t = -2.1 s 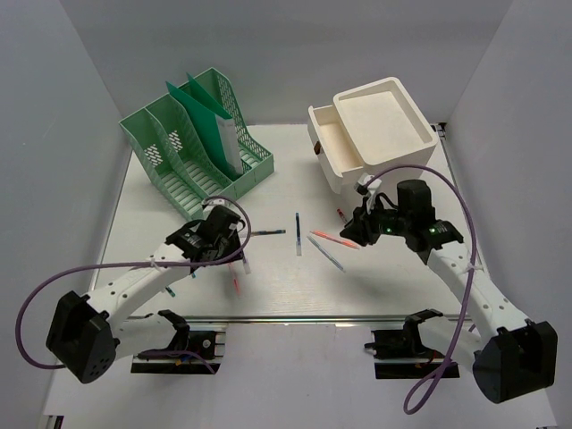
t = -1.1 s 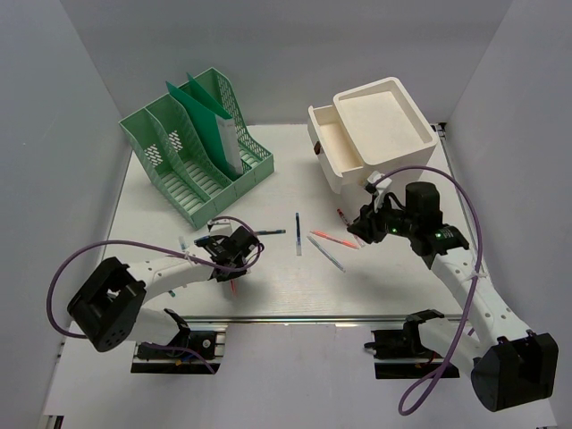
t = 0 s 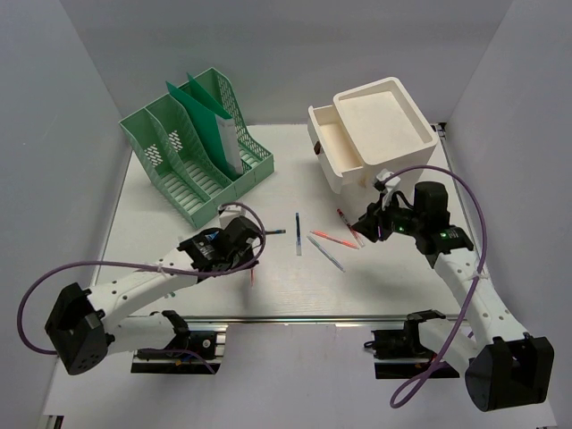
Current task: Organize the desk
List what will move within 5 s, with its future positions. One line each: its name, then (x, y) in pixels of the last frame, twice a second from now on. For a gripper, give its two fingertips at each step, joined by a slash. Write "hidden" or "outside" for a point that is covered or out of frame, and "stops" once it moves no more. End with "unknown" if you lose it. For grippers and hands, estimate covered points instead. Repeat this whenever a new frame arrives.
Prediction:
pink-orange pen: (252, 267) (295, 198) (333, 147) (338, 130) (347, 146) hidden hidden hidden (349, 147) hidden hidden
orange pen: (335, 240) (335, 240) (335, 240) (335, 240) (335, 240) (335, 240) (335, 240) (335, 240) (334, 240) (332, 227) (330, 182)
robot's left gripper: (251, 259)/(253, 259) (297, 190)/(299, 190) (333, 139)/(335, 139) (332, 128)/(334, 127) (325, 125)/(341, 119) (273, 166)/(291, 168) (243, 201)/(269, 212) (239, 198)/(264, 209) (237, 198)/(263, 208) (238, 201)/(264, 211) (265, 226)/(284, 228)
robot's right gripper: (352, 226)/(359, 219) (348, 239)/(356, 222) (351, 235)/(359, 221) (351, 234)/(361, 220) (350, 240)/(359, 221) (344, 251)/(346, 237) (340, 243)/(341, 229) (338, 249)/(338, 238) (338, 245)/(339, 244) (339, 238)/(339, 237) (331, 213)/(332, 211)

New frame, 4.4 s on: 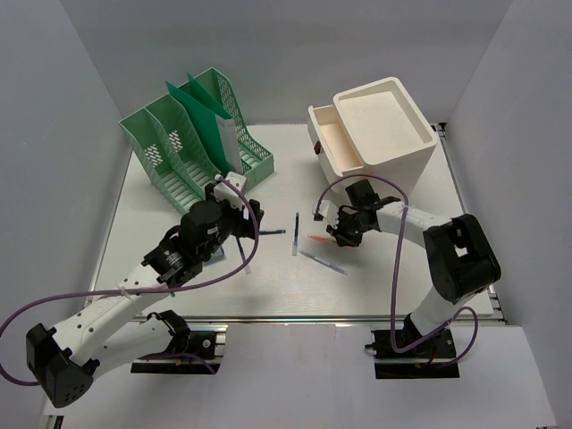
orange pen: (333, 240) (330, 195) (328, 150) (328, 133) (330, 145) (332, 151) stops
light blue pen: (324, 263) (323, 264) (323, 264) (323, 265) (323, 265) (323, 265) (323, 265) (323, 265) (322, 266) (320, 270) (326, 240)
robot's left gripper: (237, 200)/(262, 210) (257, 215)/(278, 221) (270, 242)/(287, 238) (277, 246)/(292, 239) (285, 253)/(300, 245) (298, 259)/(314, 249) (311, 264)/(327, 253) (311, 268)/(323, 260) (317, 269)/(323, 266) (323, 271)/(325, 270) (323, 243)/(325, 243)
robot's right gripper: (339, 243)/(340, 242) (334, 226)/(334, 224) (330, 153)/(331, 151) (331, 140)/(332, 139) (331, 142)/(341, 137) (351, 188)/(351, 188) (362, 217)/(362, 217) (368, 212)/(368, 212) (373, 209)/(373, 209) (375, 208)/(375, 208) (380, 206)/(380, 206)

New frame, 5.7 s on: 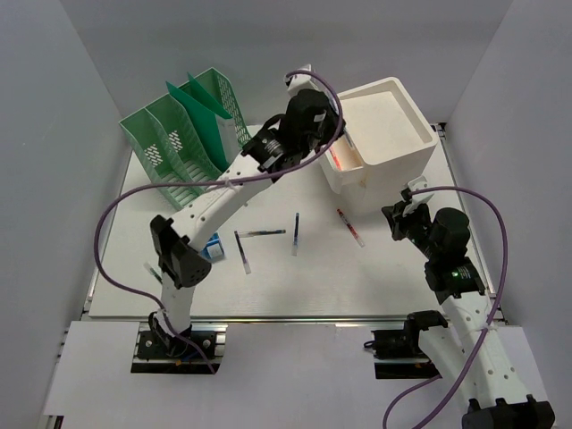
light blue pen: (342, 128) (332, 132) hidden hidden hidden hidden hidden (337, 148) (339, 149) hidden hidden
white top drawer: (341, 147) (341, 147) (341, 147) (341, 147) (341, 147) (341, 147) (341, 147) (342, 147) (345, 147) (356, 144) (366, 141)
robot's left gripper: (340, 122)/(342, 122) (328, 130)/(332, 129) (331, 125)/(335, 124) (255, 173)/(275, 178) (234, 193)/(258, 202) (229, 191)/(254, 200) stops
robot's right gripper: (383, 207)/(383, 207) (383, 207)/(383, 207) (375, 214)/(377, 213) (350, 198)/(350, 198) (307, 165)/(307, 165) (306, 158)/(306, 158) (310, 162)/(310, 162) (320, 164)/(320, 164) (328, 158)/(328, 158) (343, 151)/(343, 151) (347, 148)/(347, 148)

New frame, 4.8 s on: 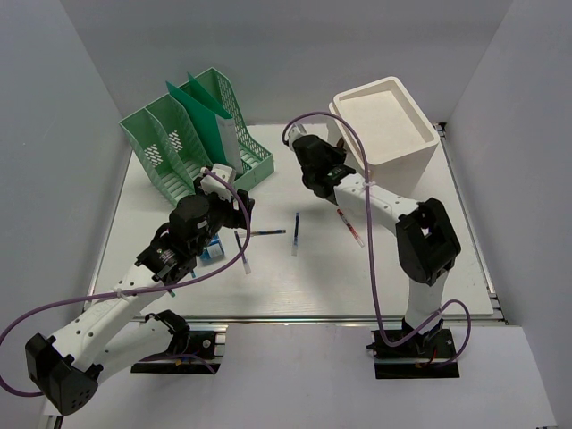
white middle drawer: hidden (362, 158) (362, 158) (362, 158) (362, 158) (362, 158) (362, 158) (362, 158) (361, 159) (354, 161) (345, 163)
robot's left gripper: (227, 191)/(253, 199) (227, 191)/(253, 199) (256, 200)/(270, 205) (301, 186)/(318, 193) (326, 169)/(341, 179) (326, 151)/(339, 162) (329, 154)/(340, 165) (332, 156)/(342, 165) (337, 159)/(340, 162) (333, 164)/(334, 165) (318, 168)/(318, 168)
robot's right gripper: (344, 150)/(344, 150) (348, 147)/(348, 147) (335, 163)/(341, 157) (349, 216)/(362, 201) (357, 211)/(368, 195) (358, 211)/(370, 196) (360, 211)/(371, 196) (360, 211)/(371, 195) (363, 209)/(374, 194) (364, 207)/(376, 193) (366, 208)/(380, 193)

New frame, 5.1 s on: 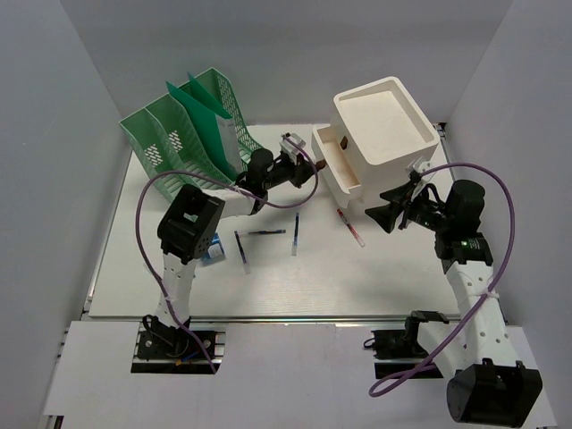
red pen: (350, 227) (350, 227) (350, 227) (350, 227) (350, 227) (350, 227) (350, 227) (347, 229) (346, 239) (332, 217) (331, 160)
robot's left gripper: (317, 167)/(318, 168) (305, 163)/(314, 172) (277, 194)/(288, 202) (261, 201)/(277, 211) (260, 200)/(276, 211) (259, 199)/(276, 211) (260, 199)/(276, 211) (261, 199)/(277, 210) (262, 197)/(277, 209) (262, 199)/(278, 211) (263, 202)/(278, 214)
robot's right gripper: (366, 208)/(380, 194) (364, 216)/(375, 203) (355, 239)/(367, 224) (355, 243)/(367, 230) (354, 241)/(362, 233) (354, 243)/(361, 235) (355, 242)/(361, 235) (357, 241)/(360, 238) (359, 250)/(361, 248) (347, 230)/(349, 227) (342, 173)/(345, 171)

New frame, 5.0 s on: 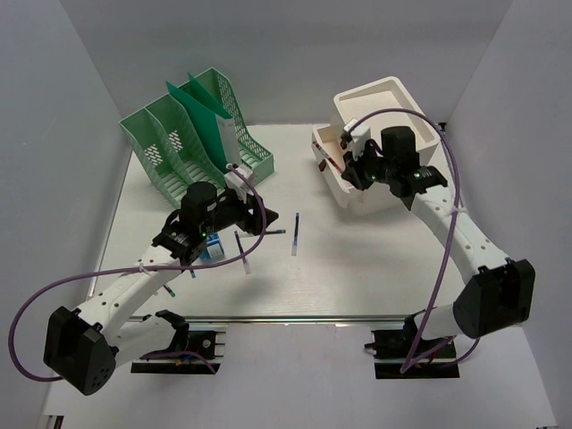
red pen: (331, 160) (338, 156) (342, 168) (346, 171) stops
dark blue pen: (296, 234) (296, 234) (296, 234) (296, 234) (296, 234) (296, 234) (296, 234) (296, 232) (315, 202) (331, 167) (340, 161)
robot's left gripper: (263, 202)/(278, 214) (263, 202)/(278, 214) (263, 202)/(278, 215) (275, 209)/(282, 214) (290, 216)/(300, 219) (288, 225)/(299, 227) (290, 224)/(300, 226) (297, 225)/(298, 226) (317, 191)/(318, 192) (337, 141)/(338, 140) (337, 141)/(340, 139)
robot's right gripper: (342, 175)/(345, 173) (347, 171)/(349, 170) (344, 176)/(349, 173) (342, 177)/(342, 177) (353, 212)/(353, 212) (366, 204)/(366, 204) (371, 202)/(371, 202) (375, 200)/(375, 200) stops

